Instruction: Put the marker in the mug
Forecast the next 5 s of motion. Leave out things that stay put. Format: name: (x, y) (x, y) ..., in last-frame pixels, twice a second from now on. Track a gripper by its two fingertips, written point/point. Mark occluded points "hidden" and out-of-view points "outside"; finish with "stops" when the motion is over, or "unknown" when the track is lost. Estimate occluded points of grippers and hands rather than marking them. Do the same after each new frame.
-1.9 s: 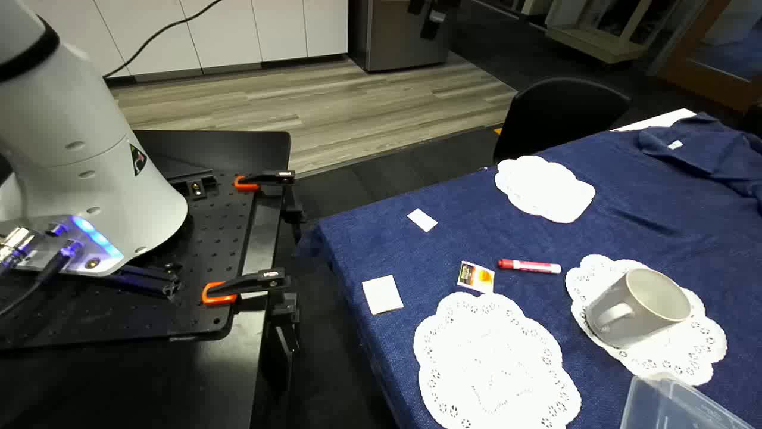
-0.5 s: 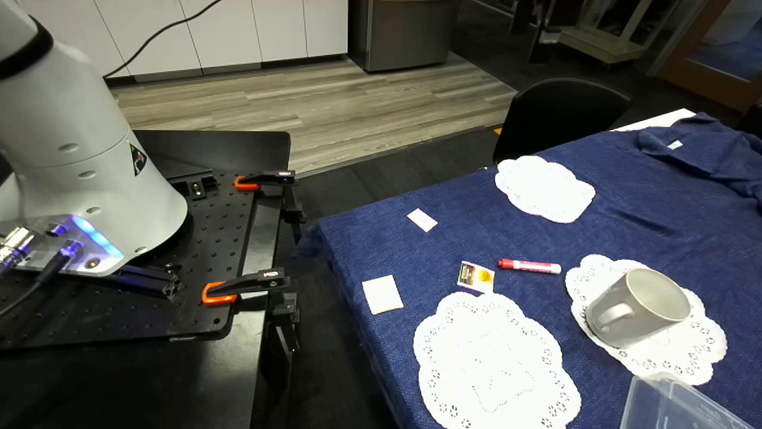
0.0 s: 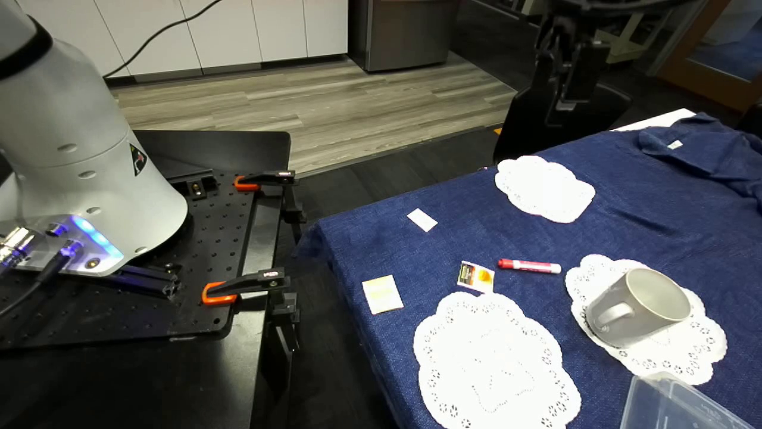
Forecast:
red and white marker: (529, 266) (529, 266) (529, 266) (529, 266) (529, 266) (529, 266) (529, 266) (529, 266) (530, 268) (530, 266) (537, 252)
gripper: (556, 123)/(539, 90) (558, 194)/(547, 158) (537, 241)/(529, 204) (539, 241)/(532, 204) (544, 252)/(536, 216) (548, 267)/(539, 232) (541, 277)/(533, 243) (536, 282)/(529, 251) (530, 281)/(526, 261) (530, 272)/(528, 265) (535, 258)/(533, 251)

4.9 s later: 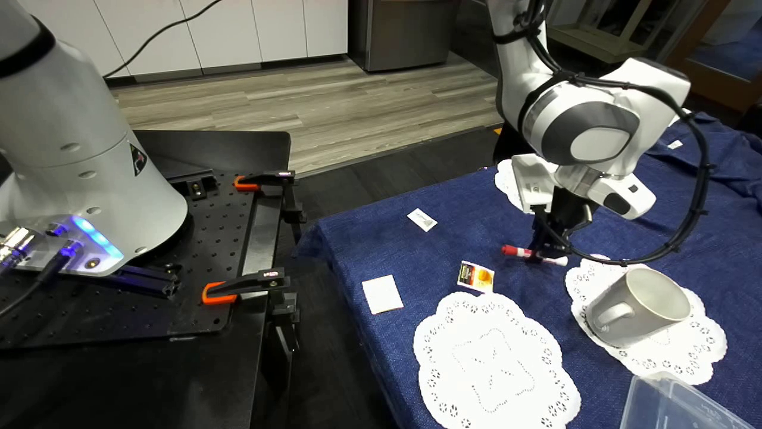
red and white marker: (535, 255) (556, 233) (575, 226) (593, 221) (612, 216) (661, 237) (694, 251) (720, 262) (721, 273) (707, 285) (686, 296)
gripper: (533, 261)/(531, 254) (556, 239)/(553, 232) (581, 214)/(578, 207) (581, 197)/(578, 190) (611, 221)/(608, 214) (656, 242)/(656, 236) (695, 256)/(698, 250) (716, 267)/(722, 262) (716, 275)/(722, 269) (698, 291)/(704, 285) (686, 297)/(698, 285)

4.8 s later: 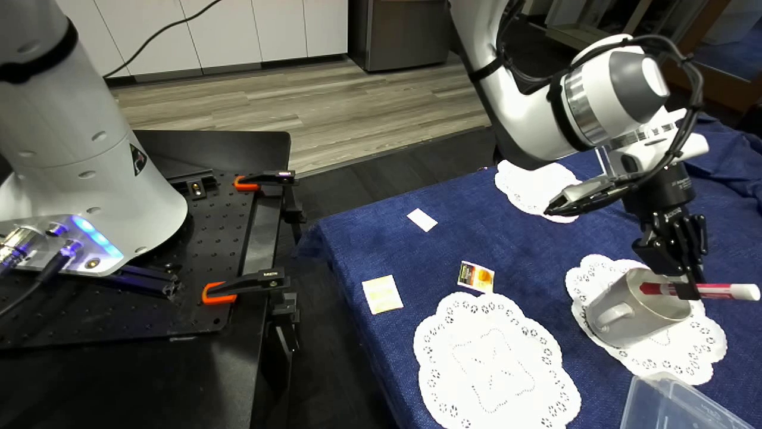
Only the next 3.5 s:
red and white marker: (699, 291) (666, 305) (636, 316) (624, 310) stops
gripper: (692, 294)/(698, 289) (680, 296)/(701, 277) (740, 265)/outside outside outside (743, 183)/(757, 141) (685, 153)/(682, 112) (621, 128)/(614, 90)

